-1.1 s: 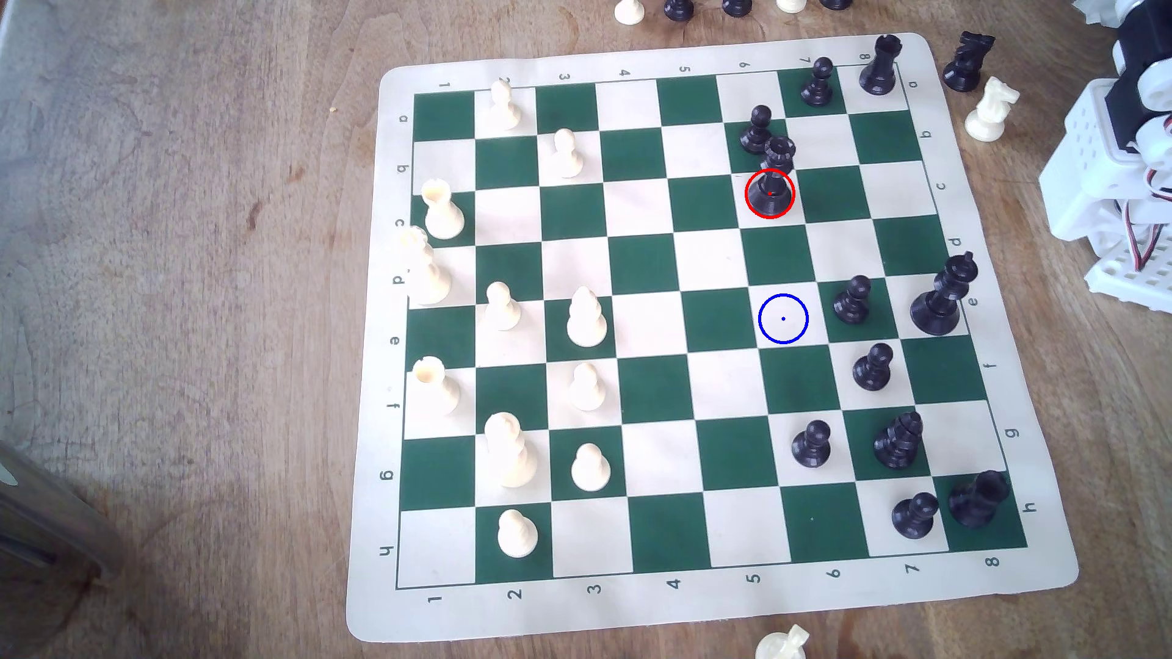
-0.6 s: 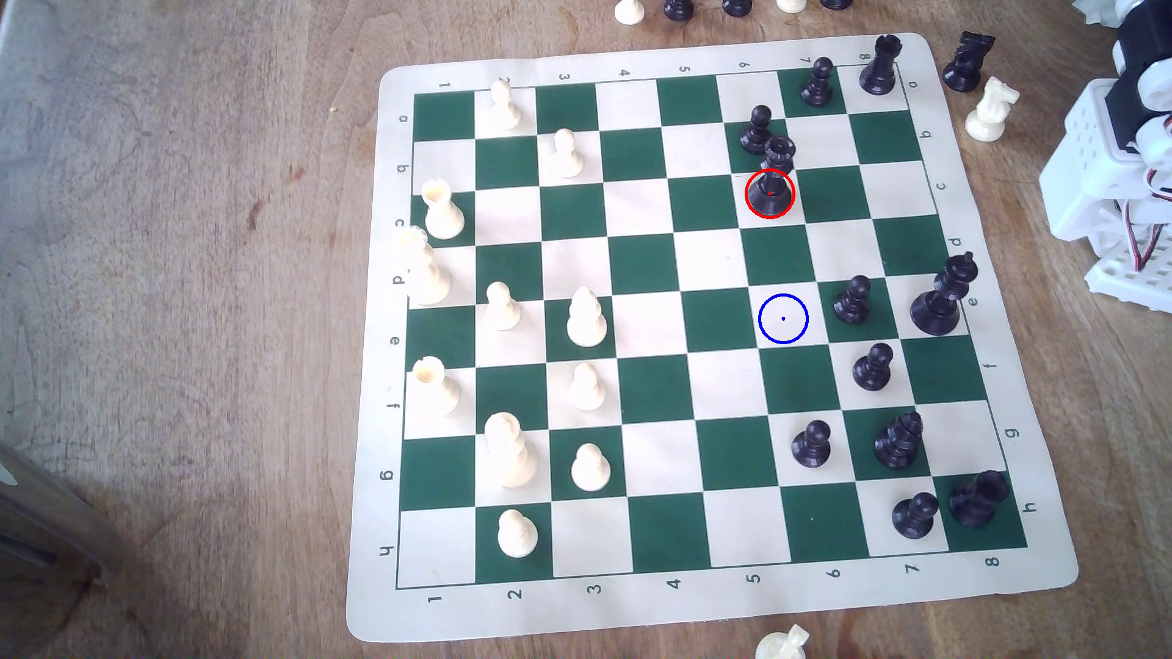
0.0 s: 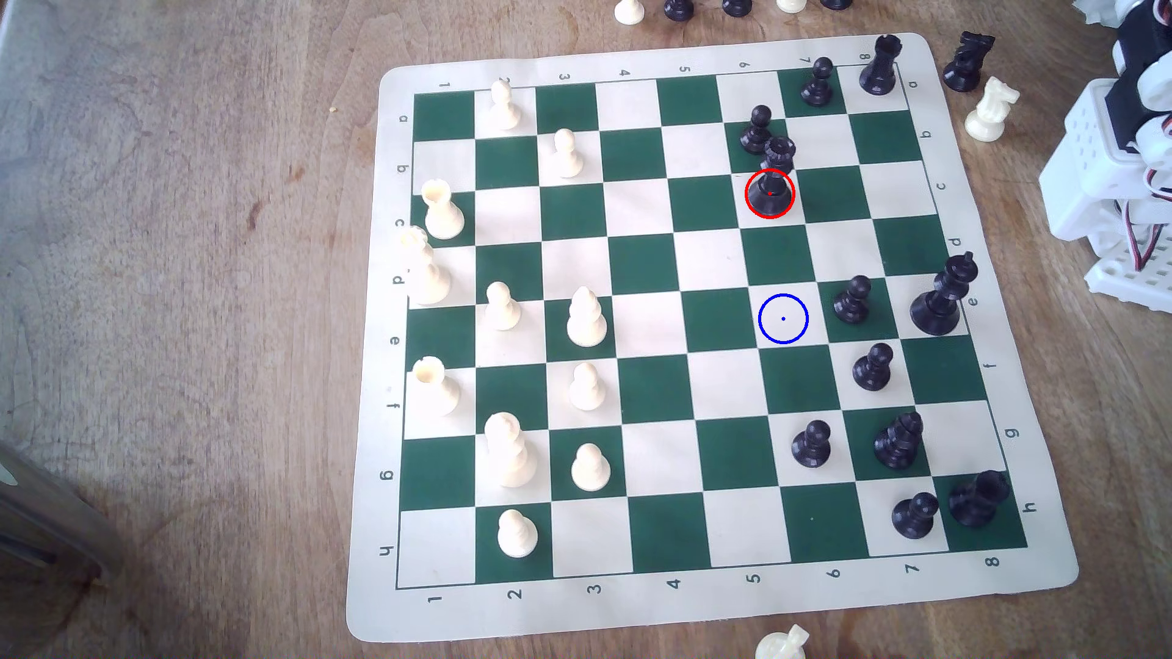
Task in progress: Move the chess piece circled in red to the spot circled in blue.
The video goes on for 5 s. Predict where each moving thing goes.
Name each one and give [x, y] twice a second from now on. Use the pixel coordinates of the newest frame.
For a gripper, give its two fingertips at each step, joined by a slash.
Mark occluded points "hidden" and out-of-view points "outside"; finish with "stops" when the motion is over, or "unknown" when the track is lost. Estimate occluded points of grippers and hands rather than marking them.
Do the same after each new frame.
black chess queen: [773, 178] [773, 178] [773, 178] [773, 178] [776, 178] [775, 178] [775, 178] [776, 178] [779, 178] [788, 208] [798, 247]
gripper: outside outside [758, 93]/[766, 83] [754, 130]/[766, 116] [759, 147]/[774, 132] [762, 154]/[779, 135] [763, 158]/[779, 140] [769, 172]/[783, 156] [764, 171]/[772, 161] [779, 125]/[787, 114] [807, 257]/[812, 244]

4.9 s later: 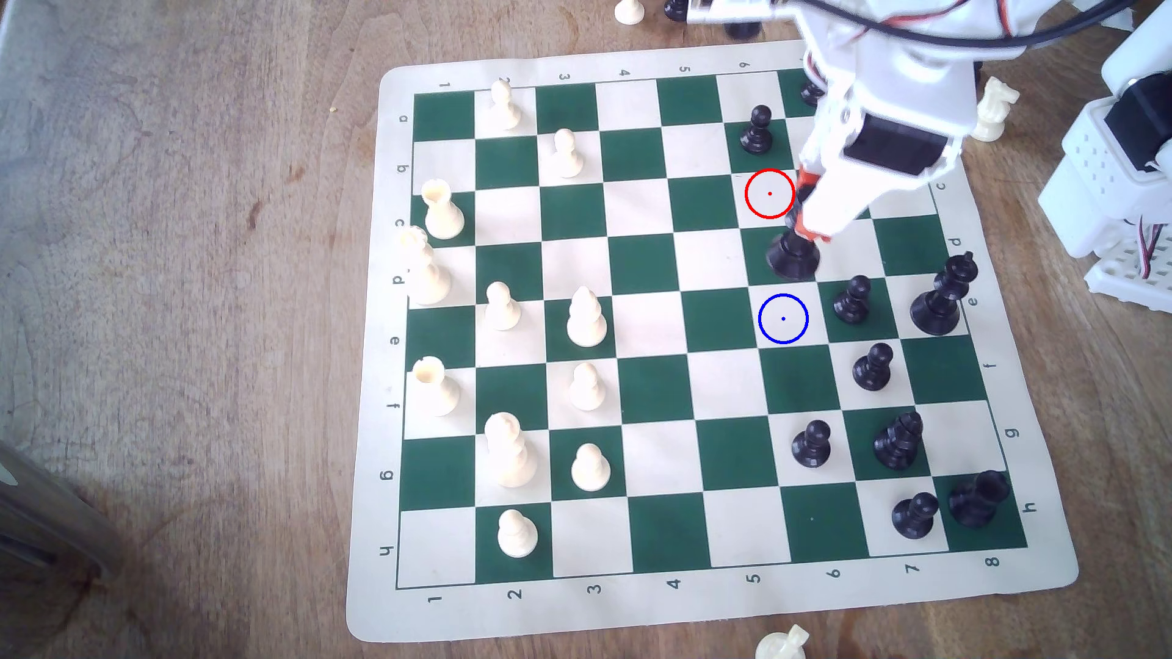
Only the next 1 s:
black chess queen: [797, 238] [804, 286] [798, 298]
gripper: [805, 233]/[810, 220] [800, 285]/[805, 272] [796, 299]/[802, 286]

